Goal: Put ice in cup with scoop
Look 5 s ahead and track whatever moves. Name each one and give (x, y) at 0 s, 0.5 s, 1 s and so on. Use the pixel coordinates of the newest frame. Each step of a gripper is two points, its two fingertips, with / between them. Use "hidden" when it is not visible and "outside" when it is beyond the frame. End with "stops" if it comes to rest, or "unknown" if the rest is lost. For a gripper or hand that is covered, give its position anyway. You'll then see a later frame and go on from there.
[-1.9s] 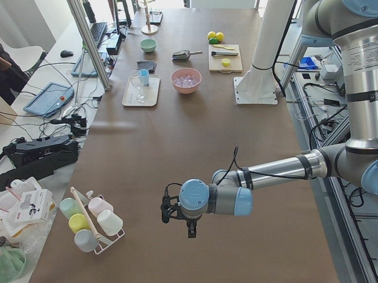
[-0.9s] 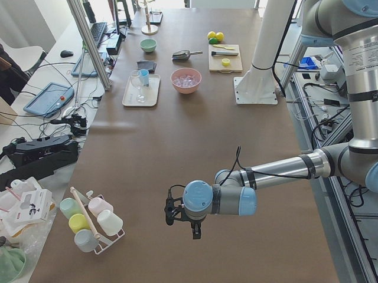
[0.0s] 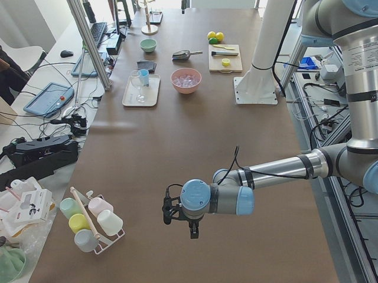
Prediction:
robot's left gripper: (193, 231)/(192, 208) (191, 230)/(190, 207) (190, 230)/(190, 208) (181, 215)/(183, 193) (175, 192)/(180, 172) (174, 171)/(184, 155) (168, 156)/(179, 143) (165, 139)/(179, 131) (170, 125)/(184, 121) (170, 113)/(184, 112) (169, 105)/(183, 104)
robot's right gripper: (185, 12)/(186, 7) (186, 21)/(188, 16) (186, 22)/(188, 18) (184, 27)/(186, 22) (191, 43)/(193, 38) (198, 52)/(198, 46) (198, 52)/(197, 46) (198, 53)/(198, 47) (199, 55)/(199, 50) stops

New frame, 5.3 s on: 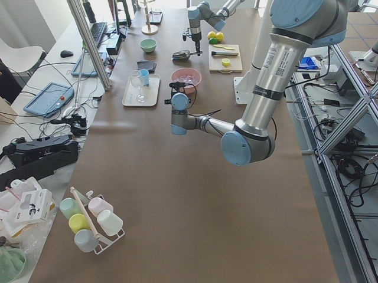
metal scoop: (184, 55) (183, 51) (183, 48) (182, 44) (179, 33) (184, 37) (191, 42) (196, 47) (198, 52) (197, 54) (195, 57)
robot's left gripper: (170, 102)/(184, 101) (176, 97)/(190, 97) (178, 95)/(192, 95) (178, 94)/(192, 93) (180, 94)/(193, 93) (183, 93)/(196, 92) (185, 93)/(198, 92) (185, 93)/(198, 92) (184, 91)/(198, 91) (185, 94)/(198, 94) (184, 96)/(197, 96)
robot's right gripper: (200, 55)/(200, 52) (199, 54)/(199, 52) (199, 54)/(199, 52) (198, 46)/(198, 44) (195, 32)/(194, 31) (202, 33)/(201, 32) (212, 33)/(210, 33) (212, 35)/(210, 34) (211, 36)/(209, 35) (207, 35)/(204, 35) (205, 37)/(202, 36)

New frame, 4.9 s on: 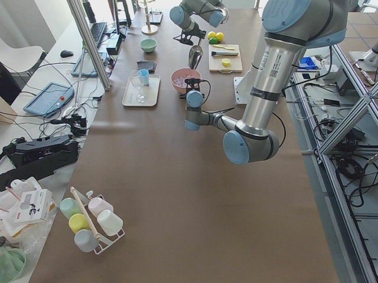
metal scoop: (196, 56) (194, 58) (192, 60) (191, 62) (192, 64) (194, 66) (193, 68) (192, 70) (191, 72) (189, 74) (189, 76)
robot's left gripper: (184, 95)/(198, 95) (183, 97)/(196, 97) (181, 98)/(195, 98) (181, 99)/(194, 99) (181, 100)/(194, 99) (178, 100)/(192, 99) (176, 100)/(189, 99) (176, 98)/(190, 98) stops
robot's right gripper: (205, 36)/(203, 35) (203, 38)/(200, 37) (200, 41)/(198, 40) (200, 42)/(197, 41) (201, 44)/(198, 43) (203, 46)/(200, 45) (203, 49)/(200, 48) (202, 52)/(199, 51) (201, 54)/(198, 54) (200, 56)/(197, 56) (199, 60)/(196, 59)

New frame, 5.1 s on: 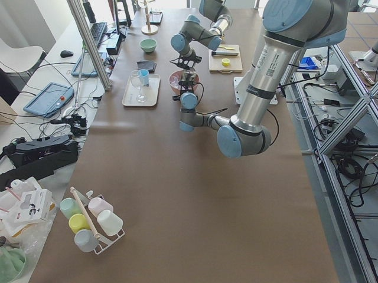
metal scoop: (189, 77) (189, 76) (190, 75) (191, 74) (194, 73) (197, 73) (195, 70) (191, 66) (187, 61) (181, 55) (174, 52)
robot's right gripper: (199, 61)/(196, 60) (198, 62)/(196, 62) (199, 63)/(196, 62) (199, 63)/(196, 63) (201, 64)/(198, 64) (205, 64)/(202, 64) (203, 63)/(200, 63) (201, 60)/(198, 60) (197, 54)/(194, 54) (193, 51)/(190, 51) (189, 51)/(187, 51)

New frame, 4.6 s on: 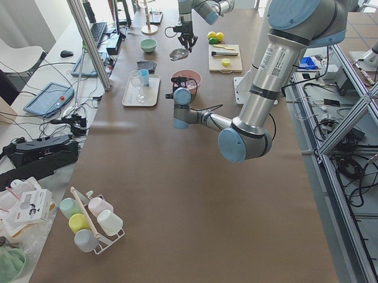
metal scoop: (180, 54) (173, 52) (168, 48) (166, 48) (164, 56) (164, 57) (164, 58) (163, 59) (162, 59) (160, 59) (158, 59)
robot's left gripper: (170, 96)/(184, 96) (172, 103)/(186, 101) (172, 116)/(187, 112) (173, 140)/(186, 130) (171, 164)/(183, 151) (168, 195)/(179, 178) (161, 205)/(170, 186) (165, 202)/(172, 182) (167, 201)/(172, 180) (171, 202)/(176, 181) (172, 203)/(175, 182)
robot's right gripper: (192, 51)/(189, 51) (189, 51)/(187, 50) (186, 46)/(184, 45) (185, 47)/(184, 46) (183, 53)/(183, 52) (183, 54)/(183, 53) (182, 52)/(182, 51) (180, 53)/(180, 52) (177, 53)/(178, 52) (173, 52)/(174, 51) (173, 52)/(174, 51)

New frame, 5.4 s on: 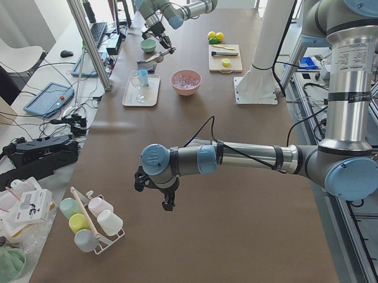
metal scoop: (156, 58) (163, 54) (169, 49) (177, 45) (184, 46) (182, 48) (180, 49) (180, 51) (181, 53) (182, 55) (184, 57)
robot's left gripper: (173, 205)/(176, 183) (173, 206)/(177, 184) (175, 208)/(177, 186) (176, 209)/(178, 187) (176, 210)/(178, 187) (176, 210)/(178, 188) (177, 213)/(179, 190) (179, 214)/(180, 191) (187, 215)/(187, 192) (190, 218)/(190, 195) (190, 218)/(190, 194)
robot's right gripper: (174, 52)/(174, 51) (174, 52)/(174, 51) (180, 48)/(181, 47) (197, 40)/(197, 40) (202, 43)/(202, 42) (202, 46)/(202, 45) (197, 50)/(197, 49) (196, 51)/(196, 50) (197, 54)/(197, 53) stops

